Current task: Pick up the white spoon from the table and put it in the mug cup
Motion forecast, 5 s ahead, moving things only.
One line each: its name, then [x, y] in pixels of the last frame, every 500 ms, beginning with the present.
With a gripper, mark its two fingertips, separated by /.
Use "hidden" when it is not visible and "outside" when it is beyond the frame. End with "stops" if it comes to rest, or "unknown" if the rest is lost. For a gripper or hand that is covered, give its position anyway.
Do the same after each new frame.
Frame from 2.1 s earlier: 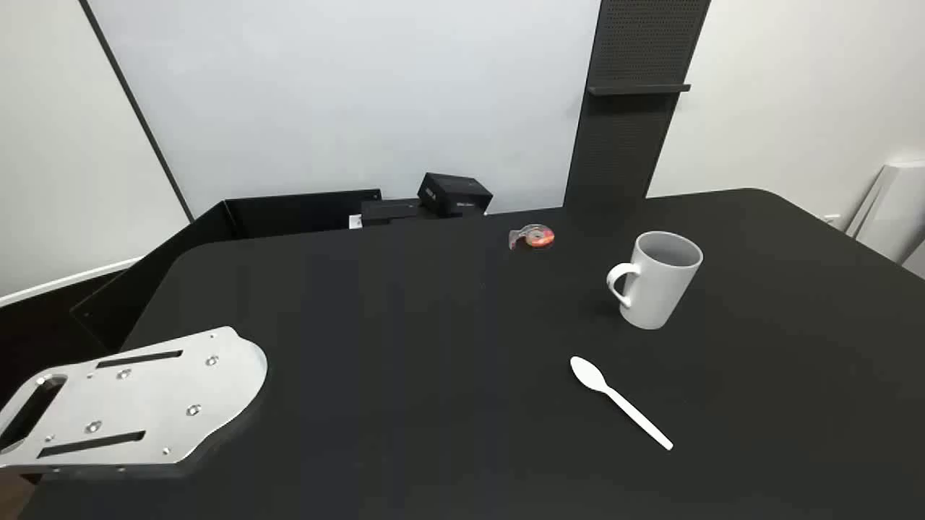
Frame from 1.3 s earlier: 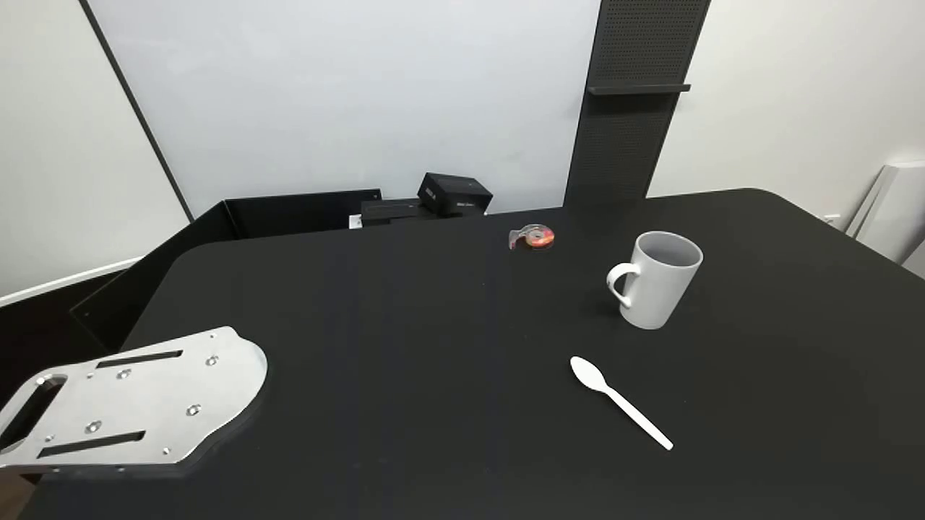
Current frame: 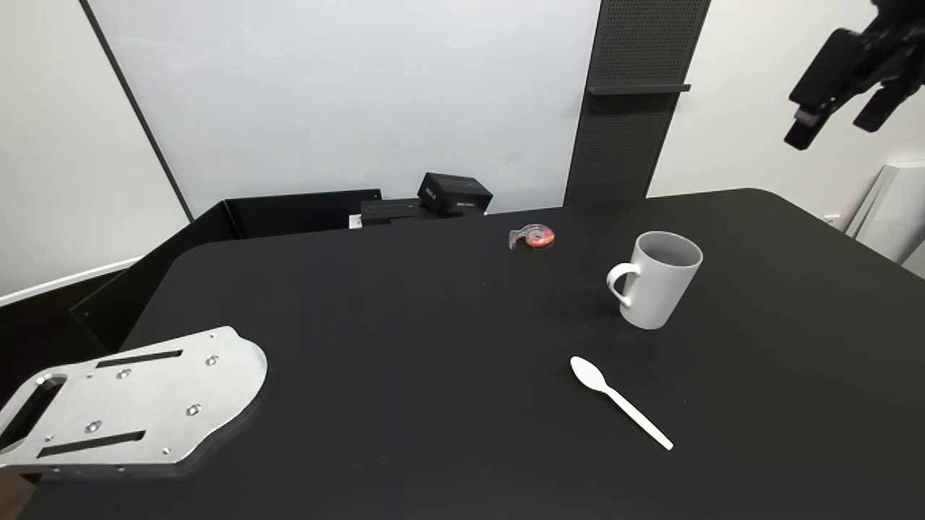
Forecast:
black two-finger gripper: [795, 144]/[864, 127] [720, 201]/[771, 181] [693, 243]/[734, 214] [678, 273]/[721, 234] [640, 289]/[694, 250] [610, 307]/[669, 269] [604, 313]/[663, 276] [603, 317]/[661, 280] [596, 337]/[650, 300] [596, 363]/[647, 326] [598, 385]/[647, 348]

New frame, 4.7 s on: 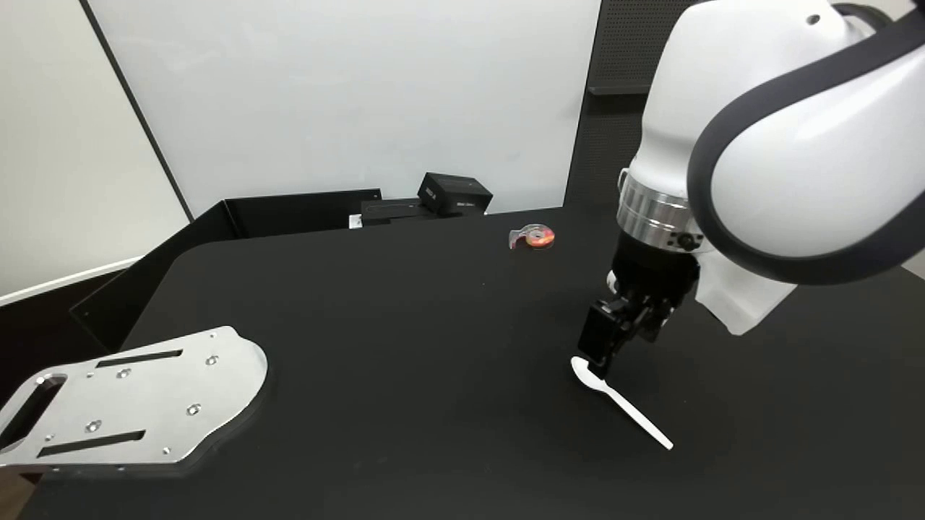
white plastic spoon: [620, 402] [620, 402] [620, 402] [620, 402] [620, 402] [616, 394] [606, 373] [593, 338] [598, 273] [626, 214] [641, 180]
black two-finger gripper: [596, 376]/[646, 338] [599, 394]/[648, 357] [603, 411]/[651, 374] [604, 415]/[648, 378] [603, 411]/[631, 386] [607, 396]/[615, 388] [596, 376]/[605, 368] [585, 342]/[593, 335] [589, 277]/[599, 270] [618, 218]/[628, 212] [635, 185]/[646, 180]

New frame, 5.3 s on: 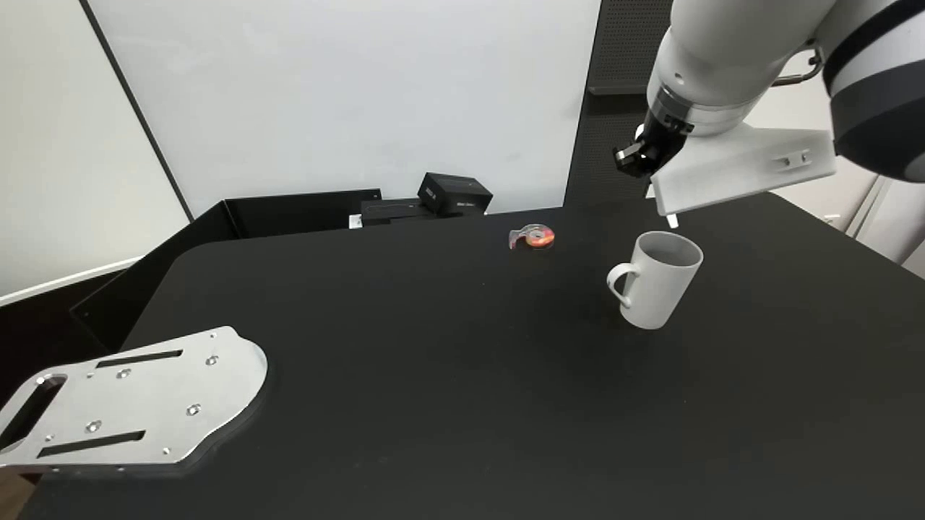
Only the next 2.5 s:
white plastic spoon: [655, 176] [665, 198] [668, 221] hidden hidden hidden
black two-finger gripper: [649, 179]/[659, 175] [659, 201]/[669, 197] [662, 224]/[672, 220] [651, 229]/[681, 222] [640, 234]/[690, 224] [615, 247]/[682, 233]

